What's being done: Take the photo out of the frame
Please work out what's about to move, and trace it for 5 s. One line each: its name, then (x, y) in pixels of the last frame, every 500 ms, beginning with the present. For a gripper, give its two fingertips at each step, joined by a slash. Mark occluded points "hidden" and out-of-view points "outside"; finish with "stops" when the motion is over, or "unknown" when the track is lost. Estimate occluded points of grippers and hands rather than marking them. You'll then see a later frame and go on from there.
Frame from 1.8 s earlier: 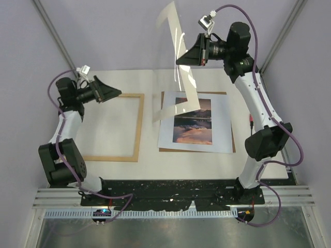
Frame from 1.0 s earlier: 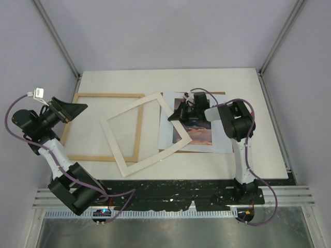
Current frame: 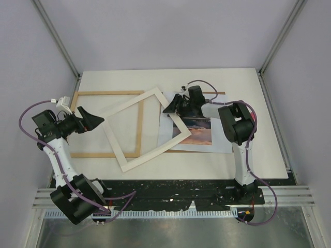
cream mat with clear pane: (143, 127) (143, 131) (137, 134) (126, 136) (118, 136) (119, 133) (116, 132) (110, 133) stops
robot's left gripper: (92, 121)/(103, 118) (93, 123)/(104, 121) (93, 123)/(104, 121) (94, 124)/(104, 122) (94, 124)/(105, 122) (94, 123)/(105, 122) (94, 124)/(105, 122) (94, 123)/(105, 122) (98, 120)/(109, 120) (141, 109)/(151, 113) (158, 114)/(170, 114)
robot's right gripper: (164, 112)/(168, 115) (167, 126)/(172, 128) (167, 139)/(169, 140) (158, 141)/(159, 141) (149, 130)/(149, 130) (145, 131)/(145, 132) (150, 121)/(150, 122) (132, 132)/(139, 134) (147, 136)/(158, 130) (214, 108)/(226, 107) (224, 117)/(234, 120)

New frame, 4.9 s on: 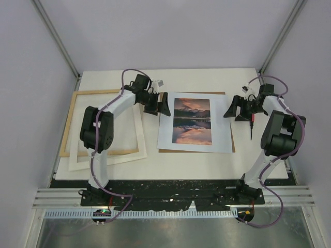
landscape photo with white border: (195, 122) (195, 122) (195, 122) (195, 121) (195, 118) (193, 112) (191, 106) (189, 103) (195, 104) (201, 107) (201, 109)
brown backing board: (195, 121) (195, 121) (196, 121) (196, 120) (196, 118) (194, 112) (192, 106) (190, 102) (194, 103) (199, 104) (199, 107)
robot's left gripper: (158, 114)/(170, 114) (155, 117)/(169, 117) (160, 117)/(174, 116) (162, 115)/(175, 112) (163, 113)/(174, 109) (162, 113)/(174, 109) (162, 113)/(174, 109) (169, 114)/(178, 111) (170, 118)/(179, 114) (170, 120)/(179, 115) (162, 117)/(169, 113)
robot's right gripper: (225, 116)/(235, 120) (223, 120)/(233, 124) (222, 118)/(232, 123) (224, 117)/(230, 122) (228, 115)/(231, 117) (229, 113)/(231, 113) (226, 101)/(228, 96) (207, 100)/(206, 97) (214, 96)/(214, 96) (221, 103)/(221, 104) (224, 108)/(224, 108)

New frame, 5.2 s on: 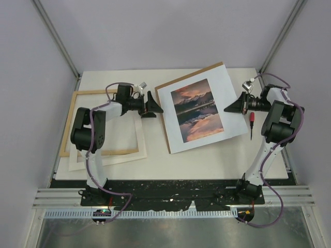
landscape photo with white border: (200, 110) (201, 110) (201, 106) (194, 119) (189, 131) (183, 135) (175, 133) (168, 130) (162, 126) (158, 124) (157, 124)
brown backing board: (198, 108) (199, 107) (199, 104) (198, 106) (194, 108) (187, 106) (177, 106) (168, 106) (159, 105) (153, 105) (151, 105)
robot's left gripper: (157, 116)/(164, 111) (161, 118)/(167, 113) (169, 111)/(172, 106) (170, 110)/(170, 106) (167, 108)/(167, 108) (164, 106)/(164, 106) (153, 102)/(153, 102) (137, 98)/(137, 98) (131, 100)/(131, 100) (127, 102)/(127, 101) (125, 102)/(125, 102)
robot's right gripper: (225, 110)/(225, 110) (226, 110)/(226, 110) (227, 107)/(227, 107) (228, 106)/(228, 108) (226, 112)/(226, 113) (223, 110)/(223, 112) (214, 116)/(215, 119) (210, 116)/(212, 120) (198, 124)/(201, 129) (191, 126)/(193, 131) (189, 128)/(189, 132)

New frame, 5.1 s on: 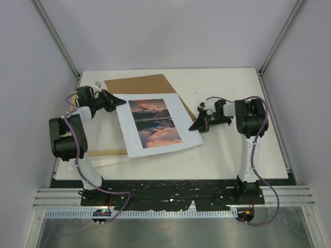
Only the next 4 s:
landscape photo with white border: (157, 123) (161, 123) (173, 122) (194, 120) (201, 118) (206, 116) (204, 119) (200, 121) (197, 122)
brown backing board: (150, 105) (149, 106) (149, 106) (135, 111) (125, 117) (116, 122) (116, 127) stops
robot's left gripper: (125, 102)/(125, 102) (124, 103)/(125, 101) (125, 105)/(125, 105) (113, 107)/(113, 106) (96, 112)/(96, 112) (87, 119)/(90, 116) (62, 126)/(79, 120) (68, 126)/(86, 121) (71, 125)/(90, 120)
robot's right gripper: (189, 130)/(189, 131) (192, 128)/(192, 128) (203, 130)/(203, 130) (224, 126)/(225, 126) (234, 121)/(234, 122) (236, 120)/(236, 120) (233, 128)/(233, 128) (226, 132)/(227, 132) (224, 132)/(230, 134)

